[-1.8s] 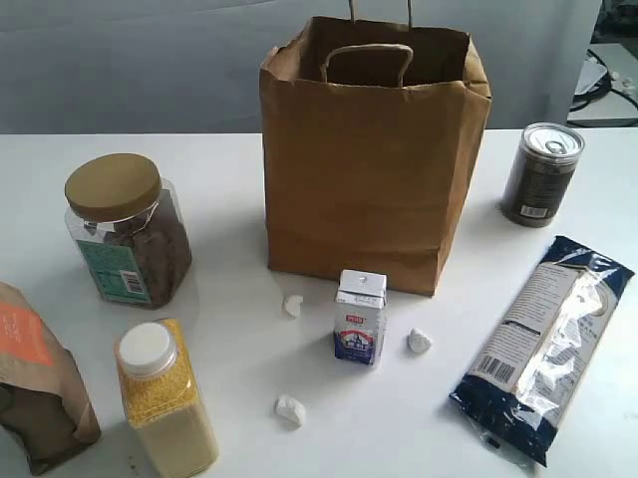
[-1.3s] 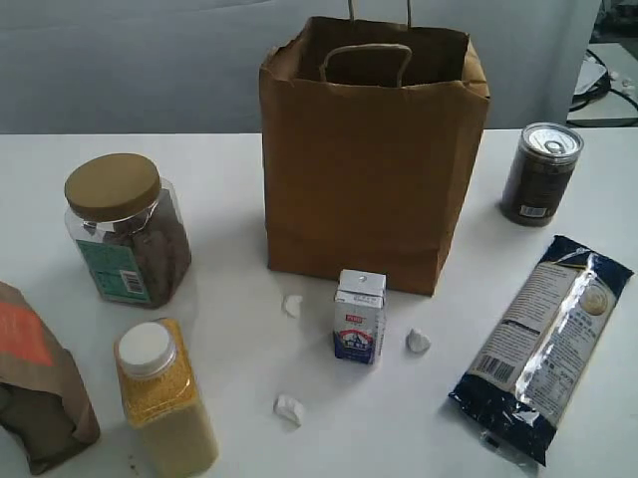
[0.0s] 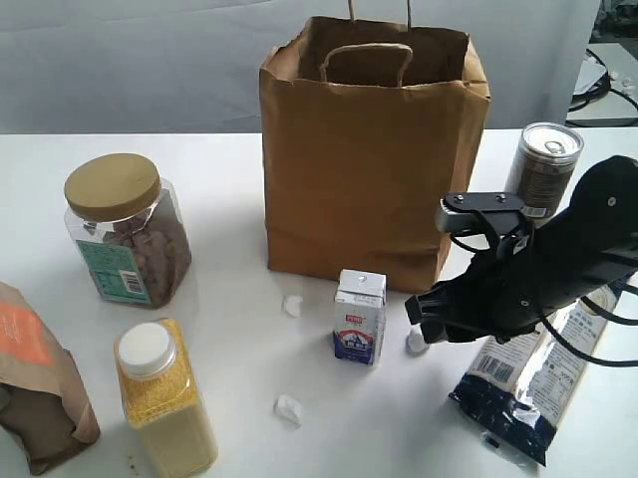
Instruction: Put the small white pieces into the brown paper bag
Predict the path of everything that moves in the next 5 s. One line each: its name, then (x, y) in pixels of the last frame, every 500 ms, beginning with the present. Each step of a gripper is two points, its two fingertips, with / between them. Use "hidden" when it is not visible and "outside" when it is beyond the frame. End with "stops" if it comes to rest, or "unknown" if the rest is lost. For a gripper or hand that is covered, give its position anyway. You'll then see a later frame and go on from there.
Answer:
small white piece: (419, 342) (419, 342) (419, 342) hidden (501, 242) hidden hidden hidden hidden hidden hidden
brown paper bag: (369, 155) (369, 155) (369, 155) (369, 155) (369, 155) (369, 155) (362, 155) (362, 155) (358, 155) stops
small milk carton: (360, 317) (360, 317) (360, 317) (360, 317) (360, 317) (360, 317) (353, 317) (353, 317) (349, 317) (347, 317) hidden
robot's right gripper: (424, 337)/(464, 331) (419, 330)/(459, 326) (414, 345)/(452, 341) (422, 336)/(427, 336) (497, 264)/(502, 264) outside (372, 11)/(384, 12) outside (488, 232)/(488, 232) (359, 454)/(359, 454) (246, 426)/(276, 399)

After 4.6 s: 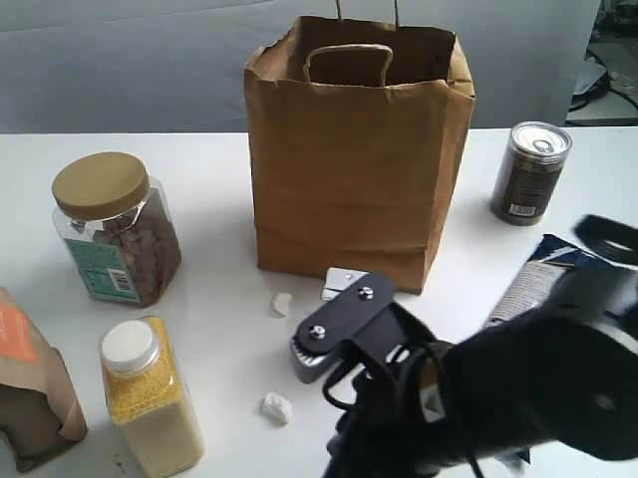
small white piece: (277, 408) hidden hidden hidden hidden hidden hidden hidden (297, 117) (348, 77) (400, 36)
robot's right gripper: (340, 456)/(340, 456) (239, 425)/(270, 398) (275, 414)/(302, 390) (262, 412)/(289, 390) (267, 408)/(284, 394) (245, 409)/(280, 384) (248, 418)/(280, 396) (254, 415)/(258, 412) (262, 252)/(266, 250) outside (384, 32)/(396, 31)

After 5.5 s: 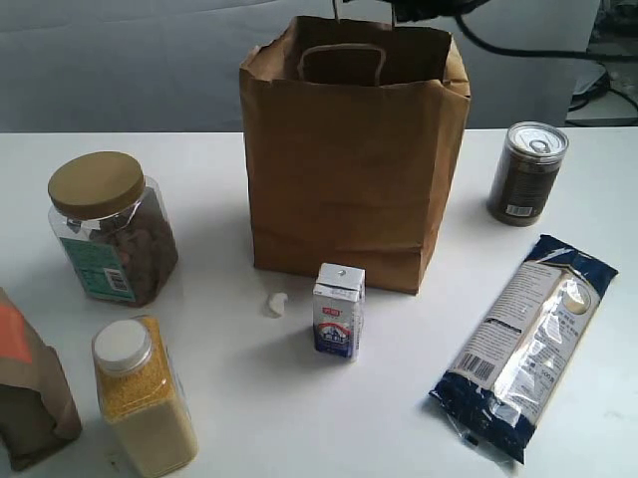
small white piece: (277, 304) (277, 304) (277, 304) (277, 304) (277, 304) (279, 304) (288, 304) hidden (406, 123) hidden hidden
robot's right gripper: (395, 13)/(408, 12) (525, 85)/(525, 85) (387, 298)/(387, 298) (257, 292)/(261, 290) (242, 263)/(278, 251) (252, 302)/(285, 289) (271, 311)/(303, 299) (233, 295)/(236, 293) (330, 210)/(334, 208) outside outside

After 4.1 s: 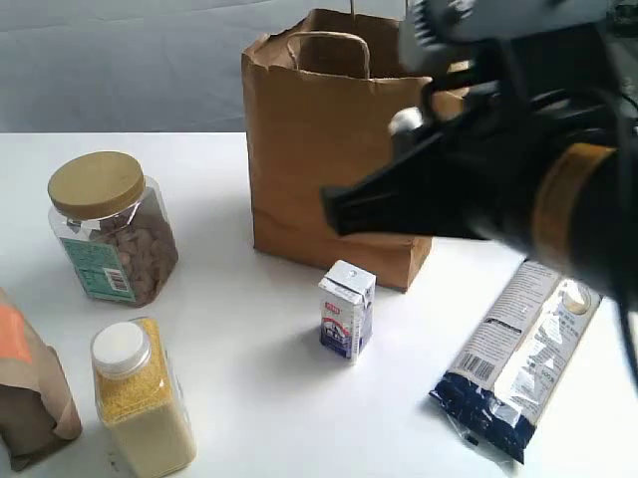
robot's right gripper: (397, 146)/(401, 145) outside outside (366, 11)/(369, 12) (345, 8)/(398, 13) outside/(404, 4) outside (575, 162)/(575, 162) outside outside outside

